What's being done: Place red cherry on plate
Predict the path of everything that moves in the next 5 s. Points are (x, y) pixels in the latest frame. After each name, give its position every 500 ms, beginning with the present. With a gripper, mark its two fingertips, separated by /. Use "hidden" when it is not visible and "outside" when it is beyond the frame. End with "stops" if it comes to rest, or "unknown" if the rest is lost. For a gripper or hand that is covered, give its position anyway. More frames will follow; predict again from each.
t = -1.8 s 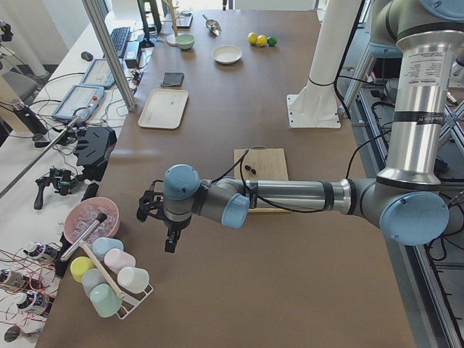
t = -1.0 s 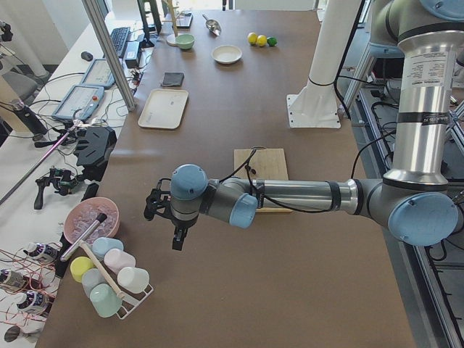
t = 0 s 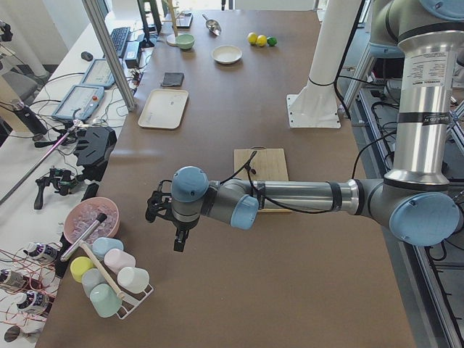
robot's left gripper: (180, 246)/(187, 220) (180, 246)/(187, 220) (180, 246)/(187, 220) (179, 242)/(186, 216) (172, 234)/(182, 209) (166, 227)/(176, 203) stops
robot's right gripper: (223, 14)/(222, 8) (223, 13)/(222, 8) (223, 13)/(222, 8) (223, 13)/(222, 8) (223, 15)/(222, 9) (222, 26)/(220, 21) (223, 39)/(221, 34) (225, 50)/(224, 45) (227, 53)/(225, 48) (226, 53)/(225, 53) (223, 50)/(223, 50)

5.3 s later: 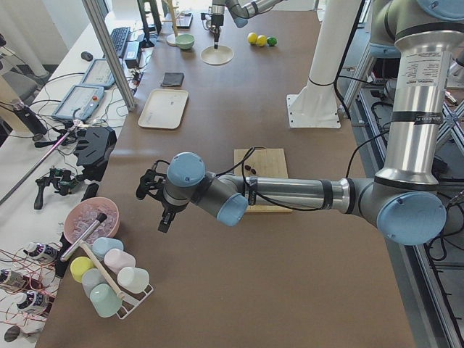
round cream plate: (217, 55) (216, 78) (220, 89) (223, 99) (227, 108) stops
robot's left gripper: (164, 226)/(175, 202) (165, 228)/(175, 204) (166, 230)/(176, 206) (166, 233)/(176, 209) (166, 231)/(175, 207) (176, 204)/(184, 181) (209, 182)/(216, 162) (226, 177)/(235, 162) (241, 173)/(250, 159) (247, 175)/(256, 161) (248, 176)/(254, 167)
robot's right gripper: (216, 51)/(216, 51) (216, 75)/(216, 75) (224, 94)/(224, 94) (227, 100)/(227, 99) (227, 101)/(227, 98) (219, 89)/(220, 85) (209, 72)/(211, 69) (206, 66)/(207, 62) stops

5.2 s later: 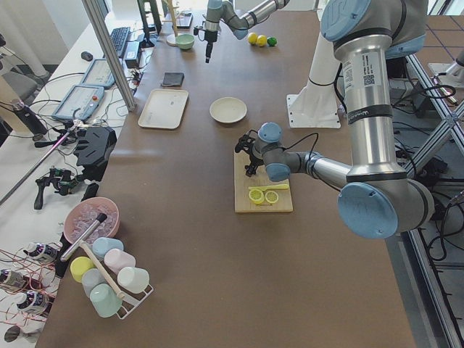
dark red cherry pair: (250, 169) (249, 167) (247, 165) (244, 155) (233, 124) (226, 105) (227, 108) (229, 110) hidden hidden hidden
robot's left gripper: (249, 176)/(254, 167) (251, 173)/(252, 171) (250, 168)/(250, 167) (239, 150)/(240, 148) (226, 114)/(227, 113) (229, 105)/(229, 104) (229, 108)/(230, 106) (226, 111)/(232, 100) (201, 129)/(206, 115) (184, 153)/(189, 137) (173, 185)/(179, 168)
robot's right gripper: (207, 65)/(209, 61) (207, 65)/(209, 60) (207, 64)/(209, 59) (207, 63)/(208, 59) (207, 62)/(208, 58) (208, 62)/(209, 58) (208, 62)/(209, 58) (207, 62)/(209, 57) (205, 51)/(206, 44) (209, 32)/(209, 26) (215, 19)/(215, 13)

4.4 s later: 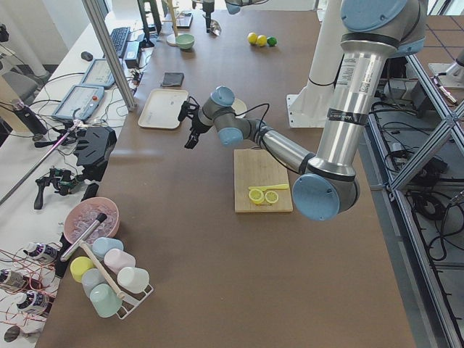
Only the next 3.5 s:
robot's left gripper: (187, 147)/(192, 132) (176, 175)/(181, 159) (166, 218)/(175, 198) (175, 242)/(184, 217) (178, 247)/(185, 222) stops
robot's right gripper: (208, 37)/(208, 30) (214, 22)/(213, 15) (217, 16)/(217, 10) (217, 16)/(218, 10) (217, 16)/(218, 10) (218, 14)/(219, 8) stops

